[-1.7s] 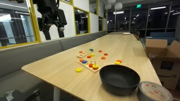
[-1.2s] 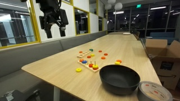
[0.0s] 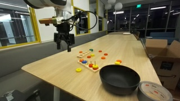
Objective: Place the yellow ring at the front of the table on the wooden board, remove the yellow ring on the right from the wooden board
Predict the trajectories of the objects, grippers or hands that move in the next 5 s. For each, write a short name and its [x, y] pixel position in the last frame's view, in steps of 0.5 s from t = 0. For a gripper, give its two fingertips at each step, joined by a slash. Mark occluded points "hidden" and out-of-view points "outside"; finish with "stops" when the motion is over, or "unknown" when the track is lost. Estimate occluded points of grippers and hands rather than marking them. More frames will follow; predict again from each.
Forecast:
gripper: [69, 52]/[59, 49] [72, 58]/[64, 54] [80, 64]/[73, 59] [84, 66]/[78, 61] [85, 70]/[80, 64] [87, 71]/[82, 65] [86, 72]/[81, 66] [84, 74]/[78, 68] [82, 75]/[77, 68] [80, 73]/[78, 70] [80, 72]/[78, 70]

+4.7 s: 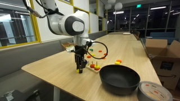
yellow ring: [79, 71] [80, 70] [80, 65] [80, 58] [80, 55] [81, 55] [83, 57] [87, 58] [88, 59] [90, 59] [91, 60]
gripper: [80, 73]/[78, 70] [81, 72]/[79, 69] [82, 66]/[79, 64] [81, 59]/[78, 58] [82, 56]/[79, 54] [83, 56]/[80, 55] [85, 58]/[82, 56] [88, 60]/[85, 58] [90, 61]/[87, 59] [92, 61]/[89, 59] [92, 61]/[89, 59]

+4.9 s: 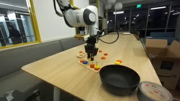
yellow ring: [91, 59] [90, 60] [90, 60] [90, 61] [89, 61] [87, 60] [85, 60] [84, 60] stops
yellow ring: [97, 67] [96, 68] [96, 68] [95, 69] stops
gripper: [92, 61]/[89, 59] [92, 61]/[89, 59] [92, 61]/[89, 60] [91, 63]/[88, 61] [91, 62]/[88, 61] [90, 62]/[86, 60] [87, 62]/[84, 60] [85, 61]/[82, 59] [85, 62]/[82, 60] stops

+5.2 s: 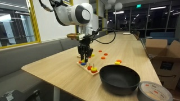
yellow ring: [84, 61] [85, 61] [86, 61] [87, 61] [87, 61] [86, 62] [84, 63] [83, 64] [83, 65] [83, 63] [84, 61]
gripper: [86, 62]/[82, 61] [87, 63]/[83, 61] [88, 63]/[85, 61] [89, 63]/[86, 61] [89, 63]/[86, 61] [88, 63]/[85, 62] [86, 64]/[83, 62] [85, 66]/[81, 65] [85, 67]/[81, 65] [86, 64]/[82, 63] [86, 62]/[83, 61]

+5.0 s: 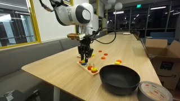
yellow ring: [84, 61] [85, 60] [85, 61] [86, 62] [87, 61] [87, 61] [87, 61] [86, 62] [86, 63] [84, 67] [83, 65]
yellow ring: [94, 69] [94, 69] [94, 69] [94, 69] [94, 69] [94, 69] [94, 69] [94, 69] [93, 70] [91, 72] [90, 69]
gripper: [86, 62]/[83, 61] [87, 61]/[83, 60] [87, 63]/[83, 61] [88, 63]/[84, 61] [89, 62]/[85, 61] [89, 63]/[85, 61] [89, 63]/[85, 61] [89, 63]/[85, 61] [87, 65]/[84, 64] [86, 68]/[82, 66] [86, 69]/[80, 66]

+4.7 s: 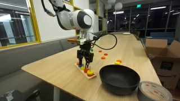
yellow ring: [84, 68] [83, 63] [82, 59] [75, 54] [68, 52] [73, 56] [77, 58] [80, 60] stops
wooden peg board: [85, 71] [85, 66] [84, 62] [77, 56] [70, 54] [75, 57] [79, 60] [81, 61] stops
yellow ring: [90, 72] [90, 68] [90, 63] [83, 57] [74, 53] [79, 57] [83, 60] [86, 62] stops
gripper: [86, 68]/[80, 65] [87, 68]/[80, 64] [87, 60]/[80, 57] [79, 53]/[72, 51] [70, 50]/[64, 49] [76, 54]/[71, 53] [82, 58]/[77, 57] [83, 58]/[82, 58] [88, 54]/[87, 54] [85, 54]/[84, 54] [87, 56]/[80, 56]

